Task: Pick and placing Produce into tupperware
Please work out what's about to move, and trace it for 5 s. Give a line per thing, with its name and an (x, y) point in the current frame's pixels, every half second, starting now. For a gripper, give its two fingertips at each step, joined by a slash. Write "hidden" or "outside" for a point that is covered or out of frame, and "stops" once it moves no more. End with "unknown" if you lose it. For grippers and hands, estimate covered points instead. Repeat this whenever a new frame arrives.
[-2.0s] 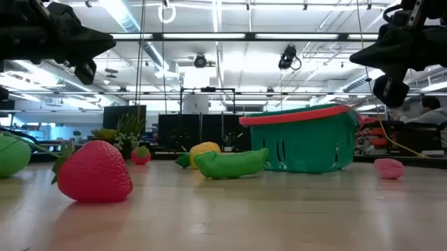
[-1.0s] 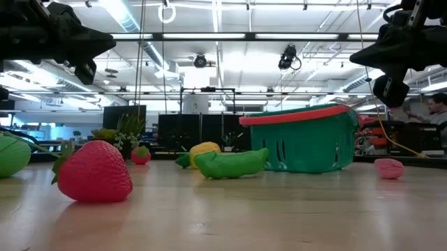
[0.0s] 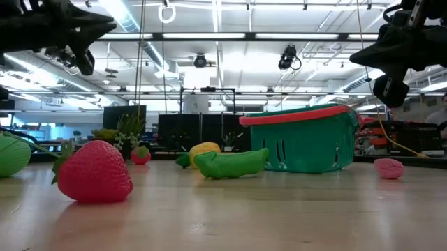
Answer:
robot's left gripper: (116, 25)/(115, 21) outside outside (146, 5)/outside (149, 32)/(148, 19) (180, 81)/(176, 72) (201, 129)/(196, 123) (209, 135)/(202, 132) (210, 143)/(204, 141) (210, 156)/(204, 154) (210, 157)/(206, 155)
robot's right gripper: (350, 60)/(350, 60) (350, 60)/(350, 60) (346, 64)/(346, 64) (337, 56)/(337, 59) outside outside outside outside outside outside outside

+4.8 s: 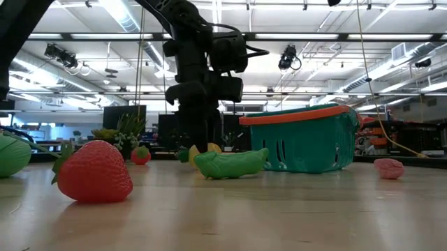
yellow toy pineapple: (201, 155) (203, 149) (211, 115) (256, 58) (290, 91) hidden hidden (303, 153) stops
robot's left gripper: (211, 157)/(205, 155) (209, 155)/(206, 153) (219, 111)/(217, 106) (264, 43)/(263, 36) (302, 85)/(304, 80) (301, 135)/(303, 132) (302, 140)/(304, 136) (298, 124)/(300, 118) (237, 81)/(235, 79) (223, 110)/(223, 107) (221, 149)/(218, 150)
robot's right gripper: outside outside outside outside outside/(301, 2) outside/(301, 2) outside/(301, 3) outside/(301, 3) outside outside/(308, 3) outside/(309, 4)

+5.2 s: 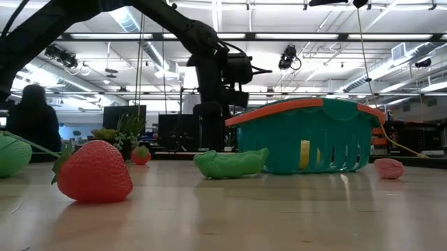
yellow toy pineapple: (303, 154) (303, 154) (303, 154) (303, 154) (303, 154) (302, 153) (299, 152) (297, 152) (303, 153) (310, 155) (312, 155)
teal basket with orange handles: (305, 135) (305, 135) (305, 135) (305, 135) (305, 135) (302, 133) (299, 130) (295, 126) (295, 129) (295, 133) (295, 133)
small pink toy fruit: hidden hidden hidden hidden (215, 129) (226, 133) (244, 139) (262, 146) (268, 154) (269, 162) (269, 162)
robot's left gripper: (223, 148)/(220, 150) (225, 154)/(222, 156) (219, 160)/(217, 161) (216, 160)/(214, 161) (211, 152)/(211, 152) (233, 73)/(233, 72) (275, 93)/(276, 92) (265, 148)/(265, 148) (266, 138)/(268, 135) (285, 69)/(288, 60) (253, 16)/(257, 6)
robot's right gripper: outside/(309, 4) outside/(309, 4) outside/(309, 5) outside/(309, 6) outside/(309, 6) outside/(309, 6) outside/(309, 6) outside/(306, 6) outside/(304, 6) (345, 9)/(346, 26) (415, 45)/(413, 61)

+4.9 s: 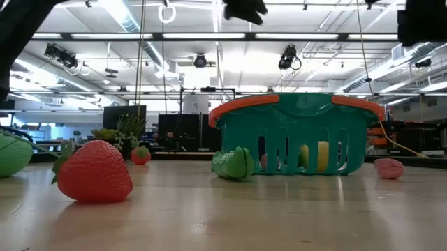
yellow toy pineapple: (312, 155) (312, 155) (312, 155) (311, 155) (310, 155) (301, 155) (296, 155) (291, 155) stops
teal basket with orange handles: (295, 133) (295, 133) (295, 133) (293, 133) (288, 134) (276, 134) (270, 134) (265, 134) stops
small pink toy fruit: (269, 162) (269, 162) (269, 162) (267, 162) (265, 162) (254, 162) hidden hidden hidden hidden hidden
wrinkled pink toy walnut: (388, 168) (388, 168) (388, 168) (377, 168) (357, 167) (353, 166) (353, 166) (354, 166) (353, 166) (342, 127) (310, 70)
robot's left gripper: (262, 23)/(266, 13) outside outside outside outside outside outside outside outside outside outside
robot's right gripper: (411, 28)/(409, 47) (413, 100)/(419, 111) (384, 147)/(392, 147) (394, 167)/(399, 164) (382, 172)/(390, 170) (353, 166)/(363, 165) (337, 164)/(347, 163) (347, 167)/(357, 166) (348, 175)/(357, 174) (353, 161)/(356, 162) (294, 42)/(295, 45)

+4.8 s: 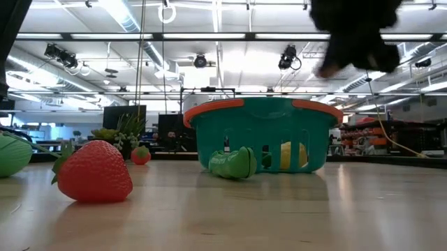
wrinkled pink toy walnut: (328, 69) (283, 70) hidden hidden hidden hidden hidden hidden hidden hidden hidden
robot's right gripper: (321, 74)/(323, 77) (277, 76)/(278, 78) (279, 128)/(280, 129) (264, 123)/(269, 127) (273, 100)/(281, 109) (356, 10)/(356, 30) outside outside outside outside outside

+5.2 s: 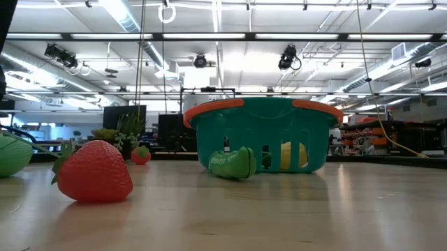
elongated yellow toy produce: hidden hidden hidden hidden (259, 63) (249, 114) (247, 145) (250, 156) stops
robot's left gripper: outside outside outside outside outside outside outside (165, 4)/outside (146, 74)/(145, 70) (148, 108)/(137, 107) (144, 136)/(132, 136)
robot's right gripper: outside outside outside outside/(327, 3) (247, 69)/(248, 75) (249, 130)/(249, 134) (250, 134)/(253, 139) (244, 45)/(247, 57) (269, 17)/(271, 28) (266, 38)/(271, 47) (258, 63)/(264, 70)

